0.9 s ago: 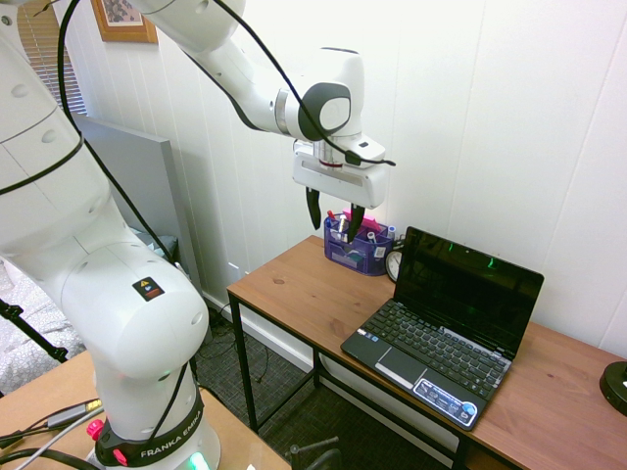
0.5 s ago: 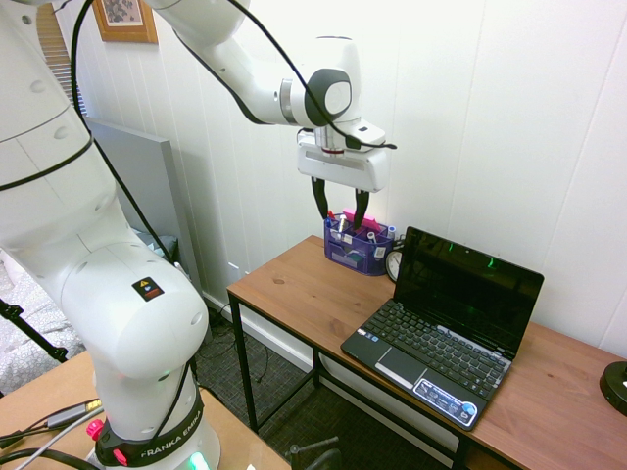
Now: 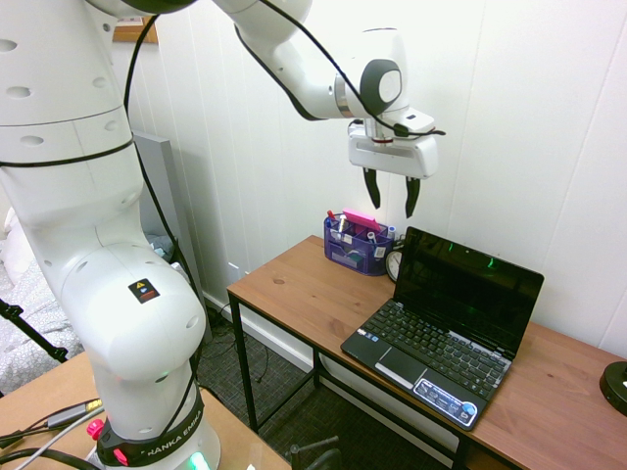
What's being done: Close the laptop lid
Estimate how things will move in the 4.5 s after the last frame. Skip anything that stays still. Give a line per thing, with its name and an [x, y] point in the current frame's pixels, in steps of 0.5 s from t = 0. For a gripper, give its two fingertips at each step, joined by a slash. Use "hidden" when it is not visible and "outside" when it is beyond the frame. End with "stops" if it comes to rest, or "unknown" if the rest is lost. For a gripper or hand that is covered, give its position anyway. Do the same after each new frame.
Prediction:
black laptop lid: [465, 290] [465, 290] [465, 290] [465, 290] [465, 290] [454, 302] [442, 315] [434, 340] [429, 359] [429, 359]
gripper: [409, 213]/[380, 204] [470, 221]/[440, 210] [490, 244]/[466, 232] [487, 256]/[474, 248] [479, 259]/[477, 258] [471, 272]/[471, 272] [453, 303]/[453, 303] [437, 351]/[437, 351] [431, 385]/[431, 385] [446, 378]/[446, 378]

